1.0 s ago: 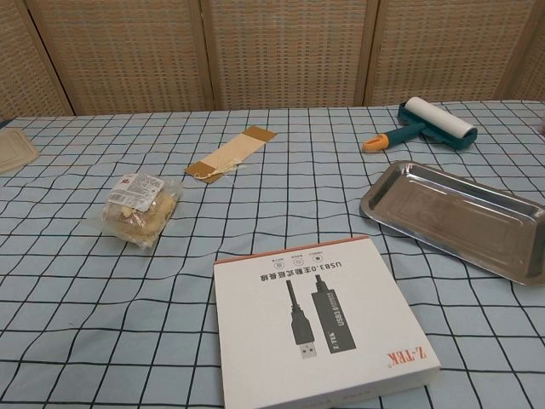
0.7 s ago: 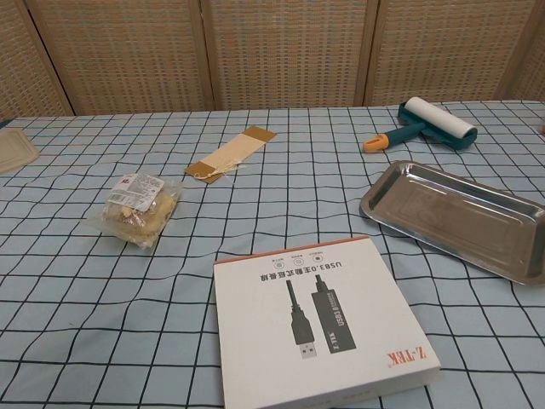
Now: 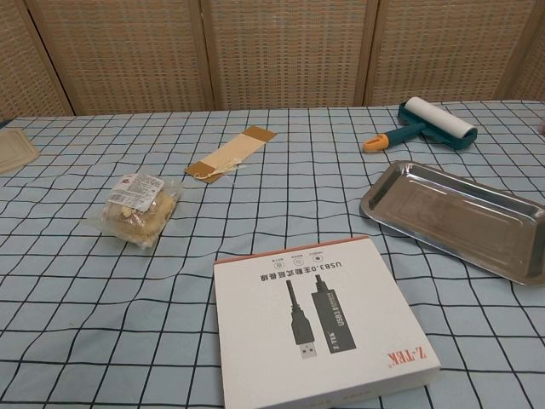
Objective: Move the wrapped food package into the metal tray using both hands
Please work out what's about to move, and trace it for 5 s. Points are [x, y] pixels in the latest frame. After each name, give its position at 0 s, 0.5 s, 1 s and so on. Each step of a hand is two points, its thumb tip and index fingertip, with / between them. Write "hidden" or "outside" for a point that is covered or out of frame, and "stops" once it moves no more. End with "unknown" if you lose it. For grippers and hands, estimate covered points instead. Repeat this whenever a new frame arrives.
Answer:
wrapped food package: [140, 209] [140, 209] [140, 209] [140, 209] [149, 198] [218, 183] [302, 189] [330, 200] stops
left robot hand: outside outside [4, 226]/[62, 137] [109, 228]/[159, 163] [125, 215]/[165, 164] [195, 200]/[230, 151] [278, 194]/[314, 132] [240, 178]/[278, 104] outside outside outside
right robot hand: outside outside outside outside outside outside outside outside outside [537, 180]/[483, 61] [371, 212]/[321, 115]

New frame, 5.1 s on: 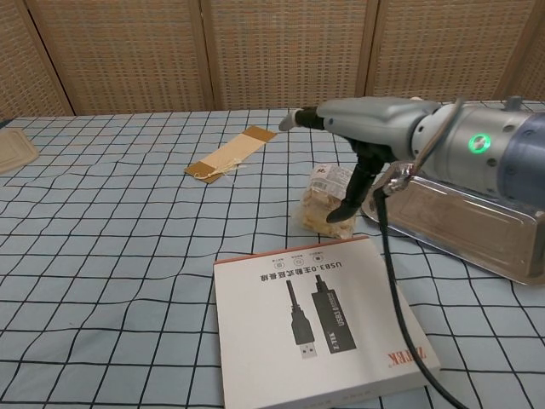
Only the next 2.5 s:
wrapped food package: [330, 200] [330, 200] [329, 201] [323, 182] [366, 145] [438, 168]
right robot hand: [330, 220]/[281, 129] [316, 207]/[279, 134] [322, 221]/[296, 164] [314, 204]/[302, 164] [359, 163]/[350, 124] [434, 176]/[421, 139]

